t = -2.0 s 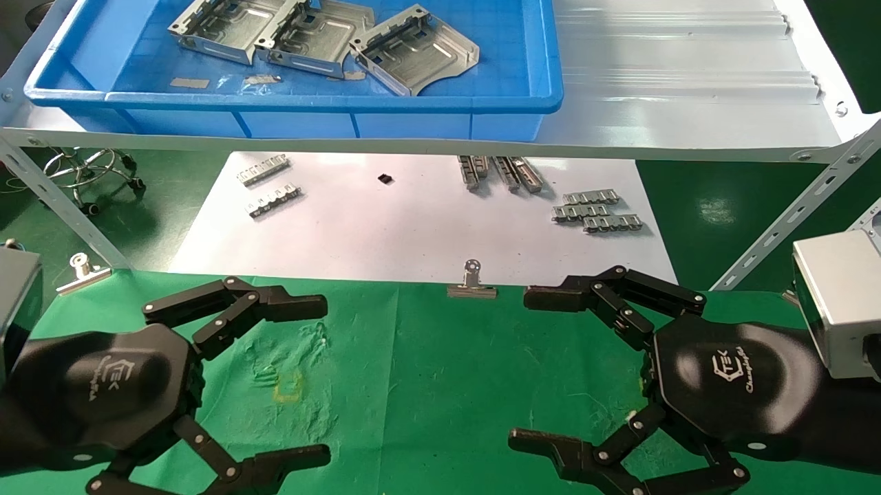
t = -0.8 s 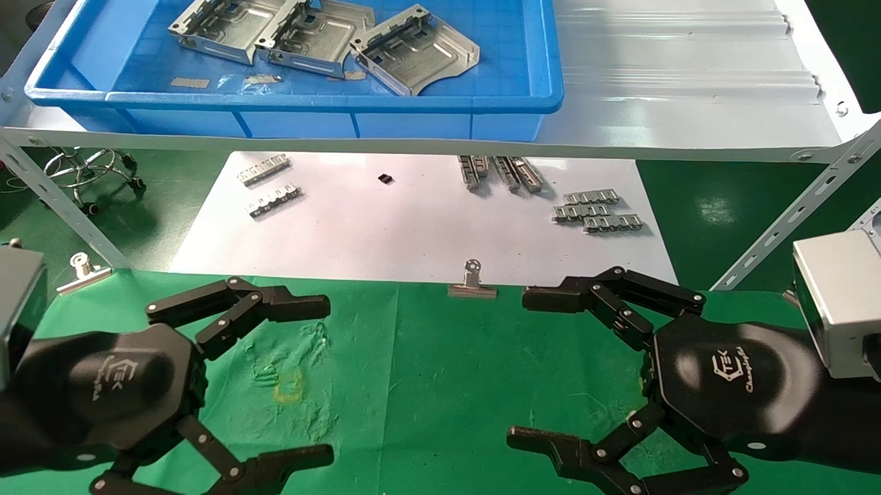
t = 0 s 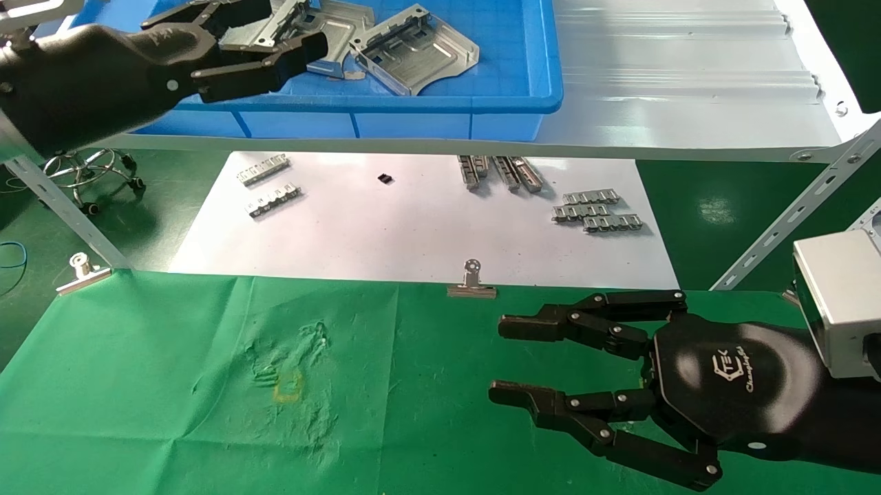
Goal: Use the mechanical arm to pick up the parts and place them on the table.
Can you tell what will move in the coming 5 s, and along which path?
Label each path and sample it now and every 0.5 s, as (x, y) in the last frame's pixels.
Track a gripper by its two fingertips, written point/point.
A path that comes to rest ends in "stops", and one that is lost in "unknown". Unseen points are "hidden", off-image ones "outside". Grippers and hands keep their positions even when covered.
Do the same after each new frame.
stamped silver metal bracket: (229, 22) (229, 22) (229, 22) (229, 22) (231, 22) (230, 15) (227, 1) (238, 10) (291, 77) (284, 229) (277, 394)
robot's left gripper: (308, 69)/(264, 27) (255, 16)/outside (231, 20)/outside (226, 28)/(175, 1) (217, 30)/(184, 13) (203, 21)/(191, 15) outside outside (249, 47)/(244, 37) (259, 211)/(257, 199) (265, 363)/(267, 353)
robot's right gripper: (457, 408)/(465, 333) (453, 380)/(456, 357) (453, 371)/(454, 365) stops

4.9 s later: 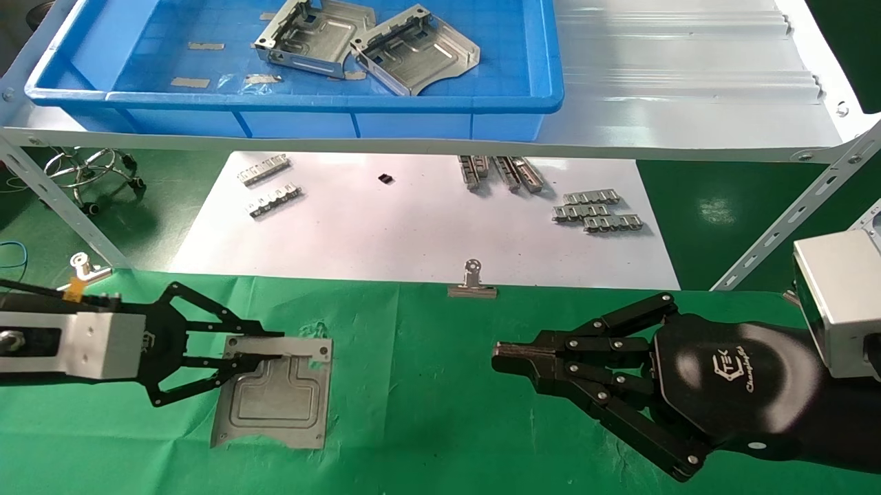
stamped silver metal bracket: (274, 391) (288, 408) (284, 418) (278, 396) stops
robot's left gripper: (265, 347)/(267, 336) (277, 384)/(279, 375) (277, 389)/(279, 380) (273, 374)/(274, 367) (269, 372)/(271, 354) (272, 360)/(272, 312) (286, 368)/(282, 297) (297, 377)/(291, 295) (299, 407)/(297, 309) (295, 468)/(301, 343) (295, 472)/(301, 345)
robot's right gripper: (453, 371)/(454, 365) (453, 371)/(454, 365) (453, 371)/(454, 365) (453, 371)/(454, 365) (453, 371)/(454, 365) (453, 371)/(454, 365) (453, 379)/(456, 357) (457, 407)/(464, 335) (468, 436)/(478, 315) (474, 445)/(484, 309) (474, 445)/(484, 309)

